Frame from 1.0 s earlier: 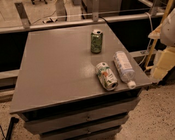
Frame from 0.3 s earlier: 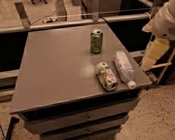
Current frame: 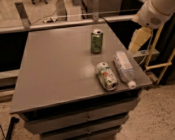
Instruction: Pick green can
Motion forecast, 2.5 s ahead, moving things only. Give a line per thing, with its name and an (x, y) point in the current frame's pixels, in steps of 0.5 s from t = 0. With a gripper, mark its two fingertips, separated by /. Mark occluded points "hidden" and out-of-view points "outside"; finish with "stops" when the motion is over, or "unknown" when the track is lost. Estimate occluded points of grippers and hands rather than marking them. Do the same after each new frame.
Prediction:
robot gripper: (130, 54)/(132, 20) (111, 44)/(116, 17) (101, 43)/(107, 20) (96, 46)/(102, 25) (94, 45)/(98, 29) (93, 43)/(96, 32)

